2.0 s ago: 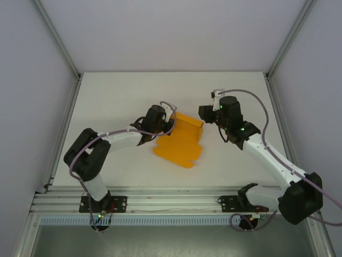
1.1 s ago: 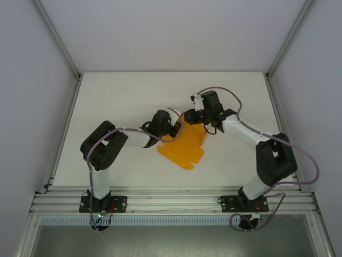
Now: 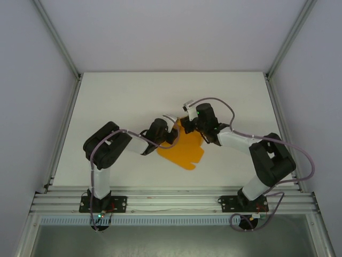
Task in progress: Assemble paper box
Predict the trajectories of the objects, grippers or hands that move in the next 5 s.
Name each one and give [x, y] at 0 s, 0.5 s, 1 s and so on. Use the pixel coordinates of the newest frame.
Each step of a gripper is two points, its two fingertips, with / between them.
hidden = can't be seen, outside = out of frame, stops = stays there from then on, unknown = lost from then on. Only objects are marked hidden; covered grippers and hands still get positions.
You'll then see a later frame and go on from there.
orange paper box: [183, 141] [183, 141] [185, 138] [186, 137] [184, 136] [176, 133] [163, 139] [167, 141] [172, 139] [175, 136] [176, 136]
robot's left gripper: [177, 127]/[180, 129] [181, 121]/[183, 122] [182, 118]/[183, 119] [178, 117]/[182, 119] [179, 120]/[180, 120] [175, 110]/[176, 111] [172, 126]/[172, 127] [174, 136]/[174, 137] [180, 132]/[180, 133] [181, 129]/[181, 130] [184, 123]/[184, 131]
robot's right gripper: [179, 120]/[179, 120] [180, 119]/[180, 119] [181, 117]/[181, 117] [181, 117]/[181, 117] [179, 118]/[180, 118] [197, 99]/[215, 97] [211, 110]/[230, 111] [212, 112]/[231, 114] stops

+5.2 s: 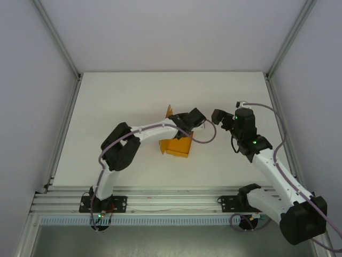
orange paper box: [176, 136] [176, 136] [176, 136] [177, 131] [179, 125] [181, 119] stops
robot's left gripper: [185, 118]/[186, 128] [152, 80]/[171, 94] [120, 112]/[140, 112] [119, 111]/[139, 111] [122, 111]/[142, 111] [140, 101]/[157, 108] [160, 93]/[168, 105] [167, 106]/[169, 109] [169, 106]/[170, 106] [170, 103]/[170, 104] [172, 102]/[172, 102]
robot's right gripper: [213, 114]/[232, 115] [204, 115]/[221, 109] [180, 131]/[183, 120] [187, 129]/[188, 127] [191, 132]/[193, 131] [187, 121]/[204, 114] [192, 109]/[199, 94] [196, 109]/[197, 105] [197, 108]/[197, 108] [192, 104]/[192, 104] [191, 102]/[191, 102]

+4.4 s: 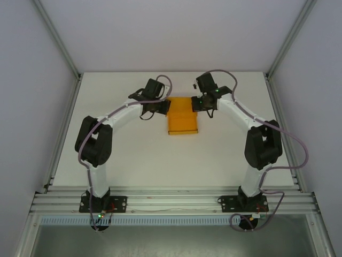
orange paper box: [182, 116] [182, 118] [182, 119] [182, 121] [179, 124] [177, 127] [176, 129] [177, 128] [177, 127] [179, 126] [183, 122]
robot's left gripper: [170, 106]/[170, 106] [172, 102]/[172, 102] [173, 104]/[173, 104] [171, 116]/[178, 117] [161, 116]/[178, 117] [149, 114]/[164, 109] [163, 124]/[170, 121] [165, 126]/[170, 124] [166, 124]/[167, 123] [165, 122]/[166, 122] [164, 122]/[166, 121]
robot's right gripper: [193, 105]/[193, 105] [192, 101]/[192, 101] [192, 108]/[192, 108] [193, 117]/[193, 117] [190, 121]/[190, 121] [188, 125]/[188, 125] [188, 135]/[191, 133] [186, 141]/[201, 133] [191, 129]/[208, 127] [182, 124]/[193, 125] [180, 120]/[184, 122]

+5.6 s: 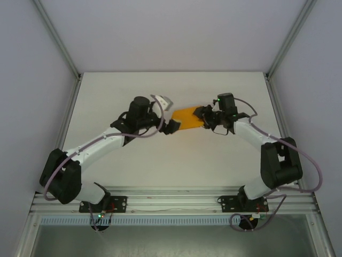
orange paper box: [188, 118] [188, 120] [188, 121] [186, 124] [183, 129] [182, 132] [182, 132] [181, 131] [179, 131] [178, 130] [176, 130]
robot's left gripper: [170, 108]/[181, 122] [177, 116]/[181, 136] [177, 117]/[178, 126] [176, 117]/[177, 125] [173, 129]/[172, 136] [173, 130]/[173, 136] [173, 130]/[173, 136] [172, 129]/[173, 136] [172, 129]/[173, 136] [172, 129]/[173, 135] [175, 124]/[178, 135]
robot's right gripper: [191, 115]/[195, 119] [195, 116]/[197, 122] [194, 116]/[197, 123] [198, 112]/[205, 128] [207, 108]/[221, 102] [195, 122]/[201, 116] [196, 123]/[198, 121] [195, 122]/[195, 122] [193, 123]/[193, 123] [192, 123]/[192, 123] [189, 124]/[189, 124]

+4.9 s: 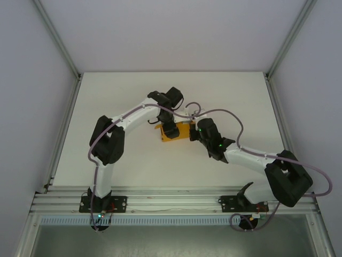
robot's left gripper: [175, 124]/[177, 135] [167, 119]/[173, 133] [157, 119]/[162, 124] [159, 122]/[161, 123] [162, 123]/[162, 123] [163, 120]/[164, 120] [164, 120]/[164, 120] [164, 125]/[164, 125] [165, 123]/[166, 123] [168, 123]/[168, 123] [168, 124]/[171, 125]
robot's right gripper: [189, 124]/[189, 124] [187, 121]/[187, 121] [187, 119]/[187, 119] [187, 119]/[187, 119] [187, 121]/[187, 121] [188, 122]/[188, 122] [188, 122]/[188, 122] [188, 125]/[188, 125] [181, 127]/[190, 123] [185, 118]/[197, 115] [191, 120]/[197, 120]

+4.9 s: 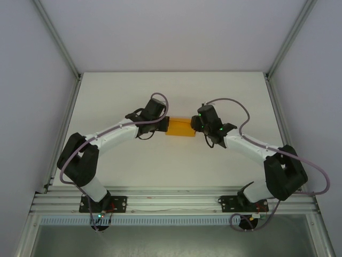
robot's left gripper: [168, 123]/[169, 123] [165, 129]/[175, 130] [162, 127]/[170, 126] [165, 128]/[168, 127] [166, 128]/[166, 127] [161, 121]/[167, 117] [136, 108]/[154, 104] [126, 114]/[145, 111] [119, 115]/[138, 112] [117, 117]/[137, 113] [106, 112]/[126, 108]
robot's right gripper: [192, 121]/[198, 120] [190, 119]/[195, 119] [190, 120]/[195, 120] [190, 120]/[194, 120] [191, 119]/[192, 119] [186, 116]/[193, 115] [176, 124]/[185, 107] [179, 132]/[178, 116] [177, 126]/[176, 119] [181, 142]/[177, 123] [200, 120]/[215, 106]

